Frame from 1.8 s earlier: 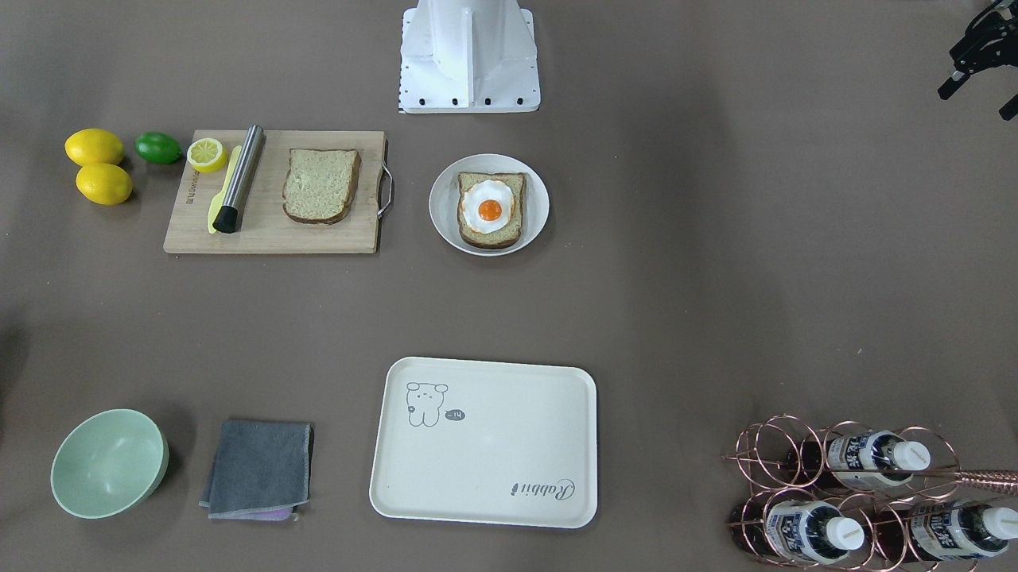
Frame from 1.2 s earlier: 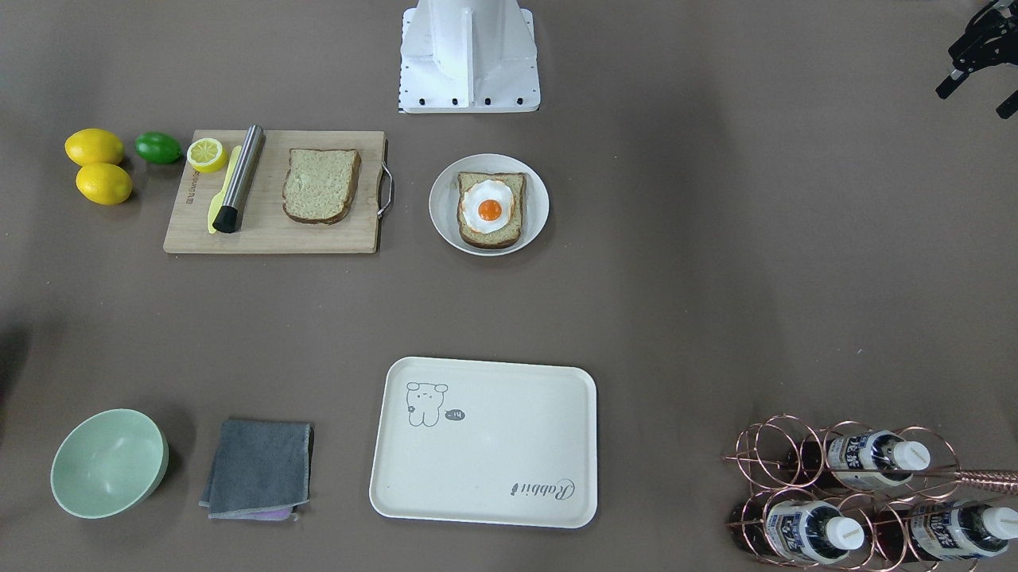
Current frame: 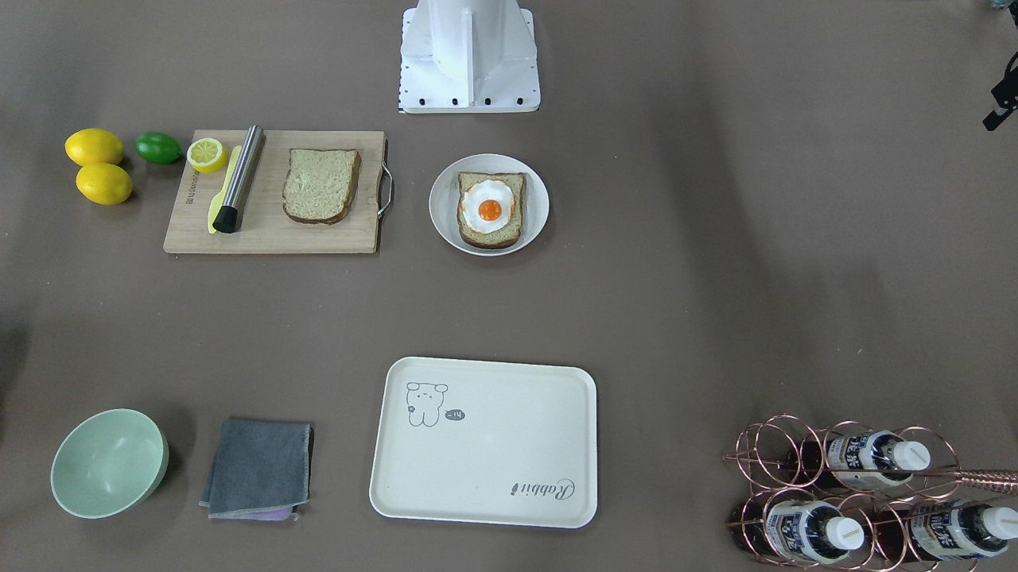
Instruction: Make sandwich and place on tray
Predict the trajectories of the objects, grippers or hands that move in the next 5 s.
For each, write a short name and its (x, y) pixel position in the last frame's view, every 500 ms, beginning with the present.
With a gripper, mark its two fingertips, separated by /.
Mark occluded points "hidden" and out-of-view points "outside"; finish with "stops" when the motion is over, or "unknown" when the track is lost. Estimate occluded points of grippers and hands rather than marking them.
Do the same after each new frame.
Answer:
robot's left gripper: outside/(983, 132) outside/(986, 137) outside/(987, 141) outside/(980, 140) outside/(979, 139) outside/(980, 141) outside/(980, 143) outside/(980, 148) outside/(983, 157) stops
robot's right gripper: outside outside outside outside outside outside (63, 194)/(9, 196) (199, 192)/(151, 194) (293, 180)/(252, 181) (306, 181)/(269, 183) (306, 183)/(274, 184)

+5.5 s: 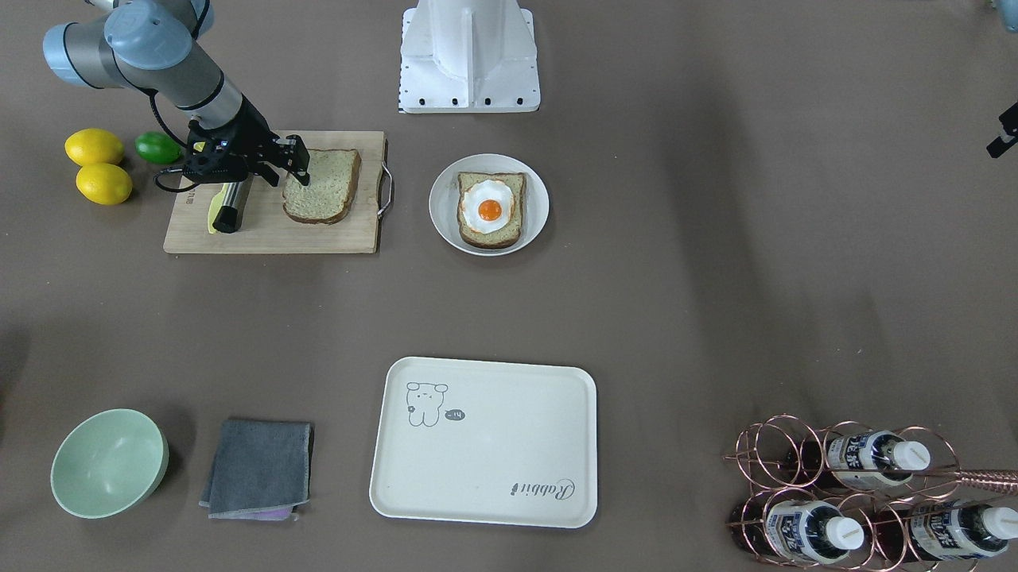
bread slice: (321, 184) (323, 183) (353, 181) (413, 179) (447, 183) (468, 190) (490, 197) stops
robot's left gripper: outside/(987, 158) outside/(987, 154) outside/(992, 152) outside/(993, 152) outside/(996, 152) outside/(1003, 151) outside/(1011, 149) outside/(1011, 149) outside/(1001, 155) (969, 197)/(920, 192) (813, 217)/(761, 205)
robot's right gripper: (306, 183)/(278, 184) (297, 183)/(293, 183) (307, 172)/(304, 173) (368, 175)/(365, 175) (449, 174)/(447, 174) (467, 185)/(464, 186) (466, 191)/(464, 192) (474, 189)/(455, 192) (456, 197)/(409, 204) (376, 214)/(323, 217) (281, 216)/(226, 221)

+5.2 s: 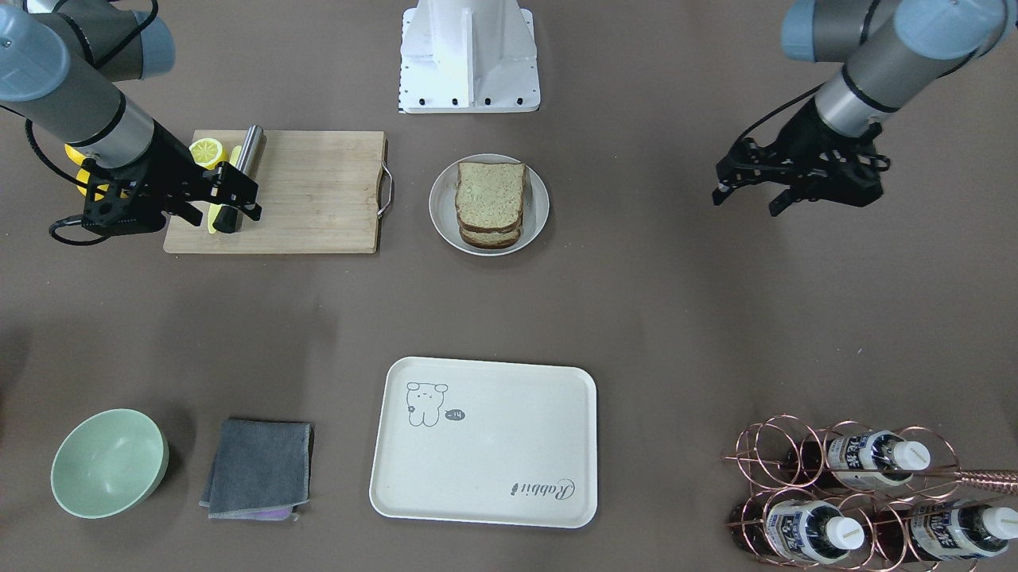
bread slice: (490, 197) (490, 197) (490, 197) (490, 197) (489, 197) (486, 197) (484, 199) (482, 202) (481, 206) (489, 279) (499, 369)
bread slice: (490, 210) (490, 210) (490, 210) (490, 210) (489, 210) (486, 210) (485, 212) (483, 216) (482, 220) (492, 293) (504, 382)
round white plate: (488, 205) (488, 205) (488, 205) (488, 205) (487, 205) (485, 205) (483, 207) (482, 210) (481, 214) (491, 287) (503, 378)
robot's left gripper: (768, 216)/(716, 205) (653, 202)/(603, 200) (594, 193)/(545, 194) (576, 217)/(533, 215) (557, 217)/(533, 215) (547, 213)/(530, 211) (538, 211)/(537, 211) (537, 214)/(536, 214) (535, 213)/(534, 213) (561, 272)/(560, 272) (583, 371)/(582, 371)
robot's right gripper: (258, 217)/(203, 222) (202, 218)/(145, 225) (169, 212)/(111, 221) (162, 202)/(105, 212) (158, 201)/(101, 211) (151, 201)/(94, 210) (148, 201)/(91, 210) (139, 201)/(81, 208) (135, 194)/(77, 202) (124, 185)/(67, 193) (117, 178)/(59, 187)

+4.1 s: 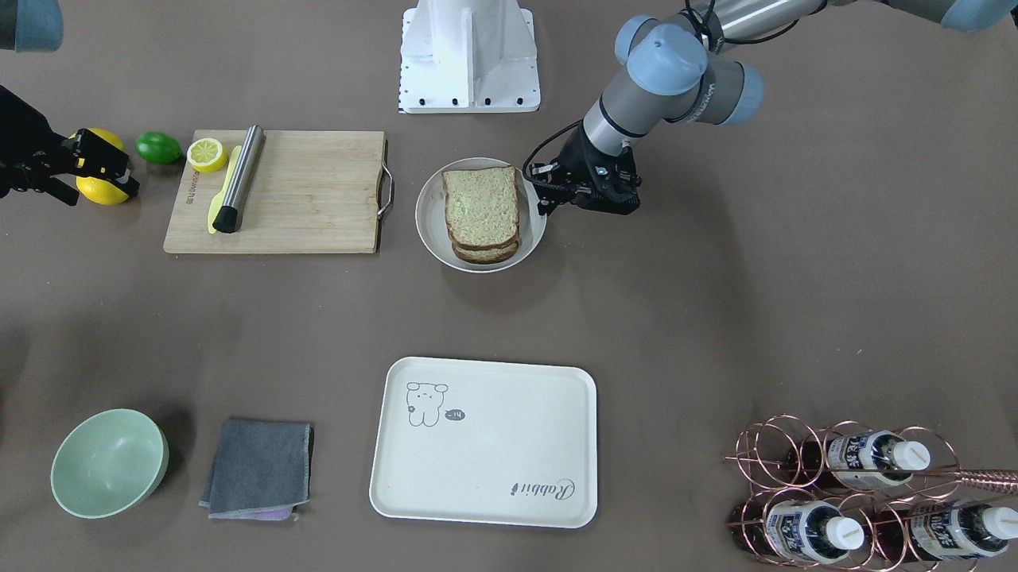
bread slice: (480, 207) (491, 296) (501, 386) (491, 422) (482, 440) stops
bread slice: (482, 221) (494, 310) (506, 399) (496, 435) (488, 453) stops
round white plate: (480, 214) (493, 305) (506, 396) (496, 432) (488, 451) stops
robot's left gripper: (539, 217)/(538, 217) (567, 295)/(566, 295) (579, 385)/(578, 385) (565, 432)/(564, 433) (556, 438)/(554, 439) (561, 438)/(552, 438) (621, 428)/(578, 431) (723, 378)/(679, 377) (917, 329)/(863, 317) outside/(962, 210) outside/(1011, 162)
robot's right gripper: (136, 192)/(78, 200) (122, 182)/(65, 191) (116, 179)/(58, 187) (117, 179)/(59, 188) (115, 181)/(57, 189) (104, 180)/(46, 186) (85, 178)/(26, 184) (23, 185)/outside outside outside outside

